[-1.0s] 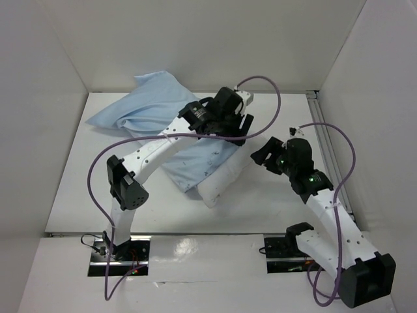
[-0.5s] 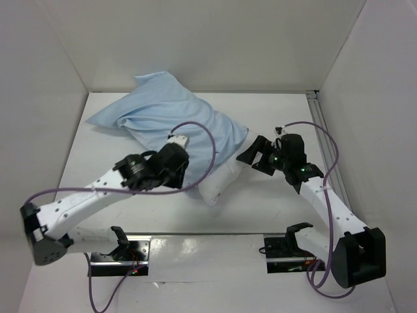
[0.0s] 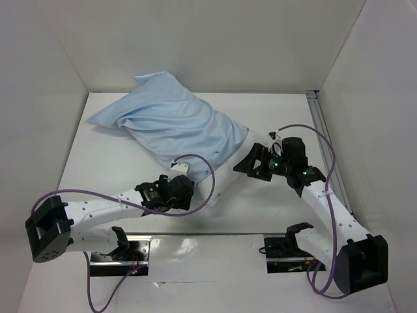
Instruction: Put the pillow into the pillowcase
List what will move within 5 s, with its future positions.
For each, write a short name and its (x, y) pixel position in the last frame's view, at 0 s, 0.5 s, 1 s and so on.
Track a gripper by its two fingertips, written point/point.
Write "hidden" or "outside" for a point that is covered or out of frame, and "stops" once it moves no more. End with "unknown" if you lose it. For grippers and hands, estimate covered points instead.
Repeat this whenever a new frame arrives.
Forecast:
white pillow: (198, 146) (196, 144) (181, 133) hidden (163, 136) (163, 136) (163, 136) (163, 136) hidden hidden hidden
light blue pillowcase: (175, 125) (174, 125) (164, 122) (148, 126) (145, 132) (149, 136) (149, 136) (150, 136) (157, 136) (158, 137) (163, 138)
robot's left gripper: (170, 195)/(187, 199) (179, 186)/(182, 187) (186, 171)/(186, 171) (219, 139)/(219, 139) (206, 151)/(223, 158) (221, 108)/(239, 113) (216, 127)/(231, 137) (221, 125)/(221, 125) (237, 123)/(237, 123) (244, 127)/(244, 127) (242, 117)/(243, 117)
robot's right gripper: (234, 168)/(247, 174) (222, 182)/(235, 186) (208, 163)/(208, 163) (191, 136)/(191, 136) (201, 164)/(206, 165) (251, 151)/(262, 156) (237, 150)/(247, 159) (229, 146)/(235, 154) (212, 141)/(212, 141) (203, 139)/(203, 139) (222, 137)/(231, 145)

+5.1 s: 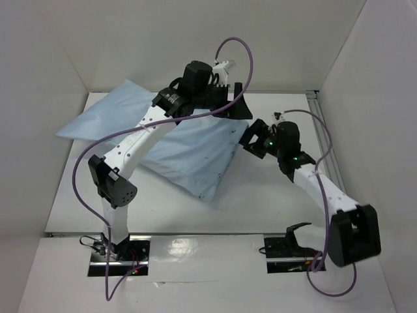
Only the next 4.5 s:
light blue pillowcase: (164, 138) (167, 139) (175, 137) (206, 133) (208, 134) (210, 134) (209, 127) (206, 145) (215, 147) (220, 143)
robot's left gripper: (237, 114)/(252, 116) (151, 107)/(167, 100) (128, 123)/(140, 115) (110, 135)/(126, 122) (110, 175)/(126, 159) (137, 168)/(137, 168) (120, 126)/(120, 126) (95, 90)/(95, 90) (130, 120)/(138, 107) (115, 100)/(132, 88)
robot's right gripper: (233, 137)/(244, 146) (236, 157)/(250, 164) (212, 171)/(212, 171) (268, 139)/(285, 149) (282, 152)/(300, 166) (267, 155)/(279, 171) (286, 124)/(286, 124) (309, 95)/(309, 95) (272, 114)/(289, 124) (302, 99)/(324, 112)

